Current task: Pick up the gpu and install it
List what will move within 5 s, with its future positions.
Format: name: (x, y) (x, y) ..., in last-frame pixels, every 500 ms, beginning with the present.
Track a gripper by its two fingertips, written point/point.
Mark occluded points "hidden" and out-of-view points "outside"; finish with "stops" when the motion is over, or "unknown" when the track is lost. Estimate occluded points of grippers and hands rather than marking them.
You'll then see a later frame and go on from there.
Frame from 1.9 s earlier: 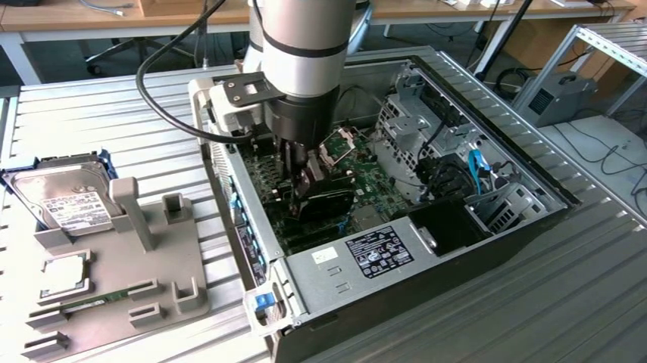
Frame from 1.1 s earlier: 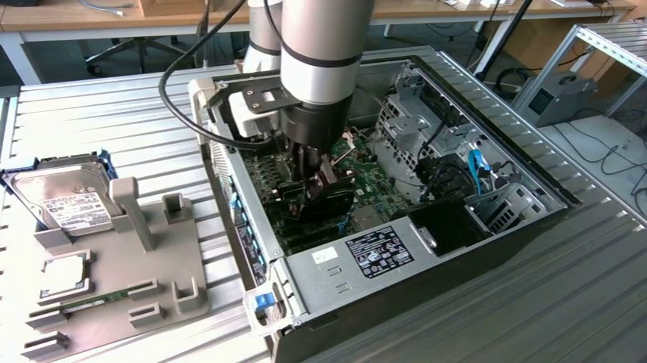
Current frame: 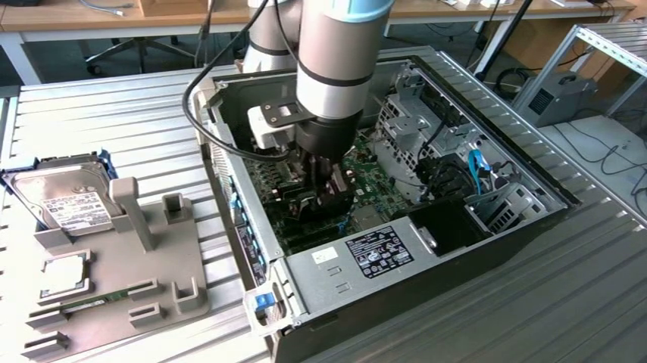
gripper: (311, 186)/(321, 206) (313, 190)/(323, 209) (316, 197)/(322, 209) (317, 201)/(321, 210) (318, 198)/(321, 206) (318, 193)/(322, 201) stops

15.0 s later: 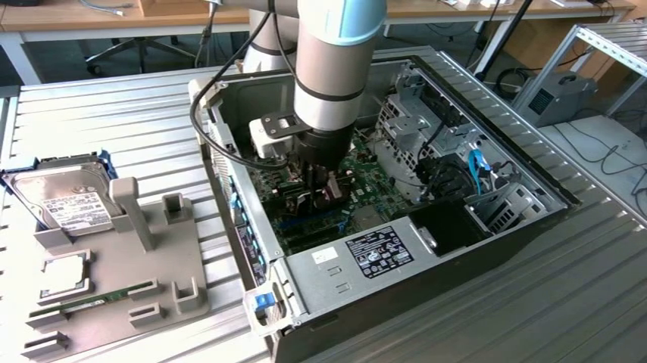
gripper: (311, 197)/(316, 207) (312, 188)/(319, 202) (312, 177)/(320, 191) (315, 180)/(316, 182) (308, 186)/(308, 186) (301, 190)/(301, 191) stops

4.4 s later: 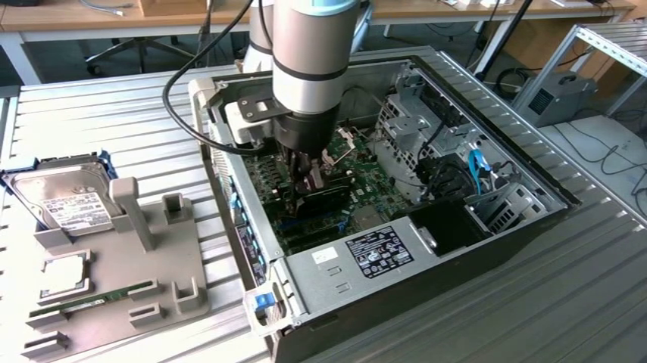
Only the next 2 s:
gripper: (299, 194)/(299, 195) (299, 193)/(300, 193) (304, 190)/(304, 190) (312, 185)/(312, 185) (319, 180)/(319, 181)

